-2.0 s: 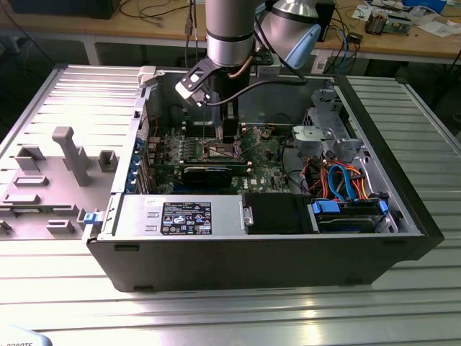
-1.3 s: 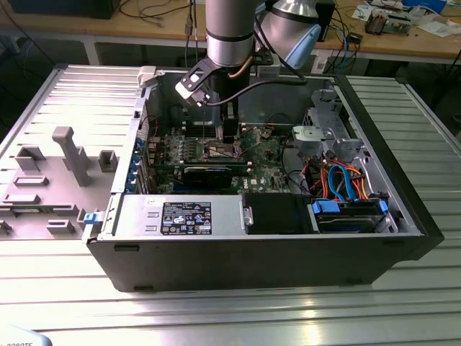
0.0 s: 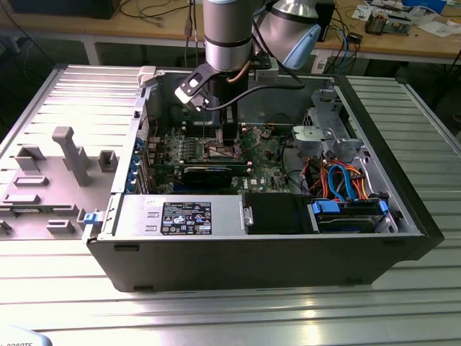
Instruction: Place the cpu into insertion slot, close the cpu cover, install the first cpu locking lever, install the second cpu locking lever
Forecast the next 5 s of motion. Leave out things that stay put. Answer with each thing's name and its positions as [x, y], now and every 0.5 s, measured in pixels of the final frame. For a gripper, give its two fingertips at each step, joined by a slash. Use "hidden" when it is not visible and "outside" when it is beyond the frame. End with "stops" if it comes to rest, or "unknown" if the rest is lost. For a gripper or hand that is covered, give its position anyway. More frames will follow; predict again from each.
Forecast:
silver CPU chip: [228, 138] [228, 139] [227, 140] [227, 140] [226, 141] [225, 142] [224, 143] [223, 144] stops
gripper: [228, 145]/[227, 131] [228, 145]/[227, 131] [228, 145]/[227, 131] [227, 146]/[226, 132] [226, 146]/[225, 133] [225, 148]/[224, 134] [223, 149]/[222, 136] [222, 151]/[221, 137] [221, 152]/[220, 139] [221, 155]/[220, 141] [220, 156]/[220, 143]

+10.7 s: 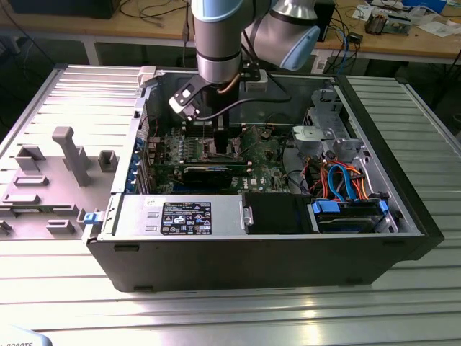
gripper: [221, 151]/[220, 135] [221, 146]/[220, 137] [220, 142]/[220, 142] stops

